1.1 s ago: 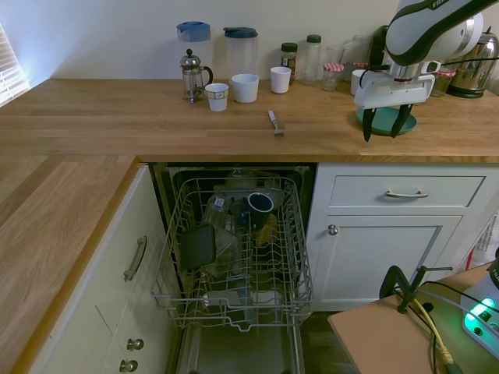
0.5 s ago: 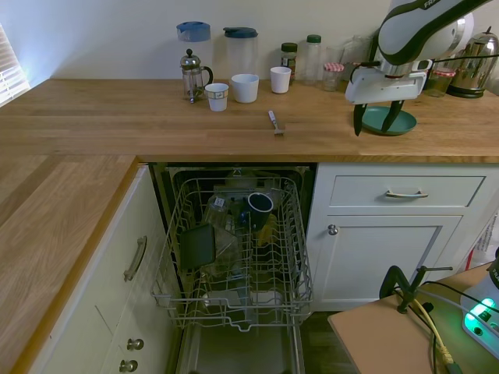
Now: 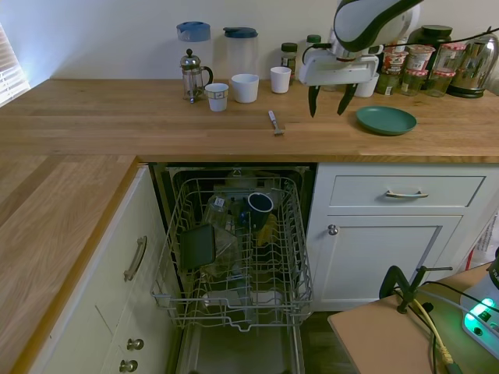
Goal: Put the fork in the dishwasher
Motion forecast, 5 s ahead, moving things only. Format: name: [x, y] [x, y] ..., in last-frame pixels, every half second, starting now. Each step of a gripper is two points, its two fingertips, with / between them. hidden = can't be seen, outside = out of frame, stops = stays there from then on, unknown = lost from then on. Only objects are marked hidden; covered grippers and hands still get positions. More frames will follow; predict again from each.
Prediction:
fork with white handle: [275, 123] [275, 123] [275, 123] [275, 123] [275, 123] [275, 123] [275, 123] [275, 123] [276, 122] [279, 112] [274, 121]
robot gripper with black fingers: [313, 118]/[339, 115] [277, 112]/[303, 112] [267, 115]/[293, 115] [264, 120]/[290, 120] [263, 123]/[288, 123] [262, 123]/[287, 123] [265, 123]/[284, 123] [270, 123]/[279, 123] [273, 121]/[278, 121] [276, 110]/[280, 110] [271, 118]/[276, 118]

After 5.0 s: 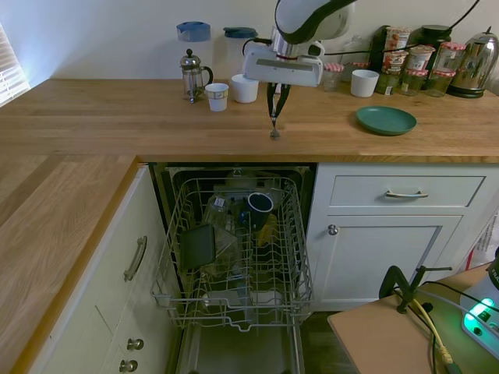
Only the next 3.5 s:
fork with white handle: [274, 121] [272, 155] [270, 185] [271, 226] [272, 249] [269, 258] [270, 263] [271, 264]
robot gripper with black fingers: [271, 118]/[276, 118] [269, 147]/[274, 148] [265, 172]/[271, 173] [266, 216]/[273, 217] [268, 239]/[275, 240] [265, 249]/[273, 250] [265, 254]/[274, 255] [265, 256]/[275, 256]

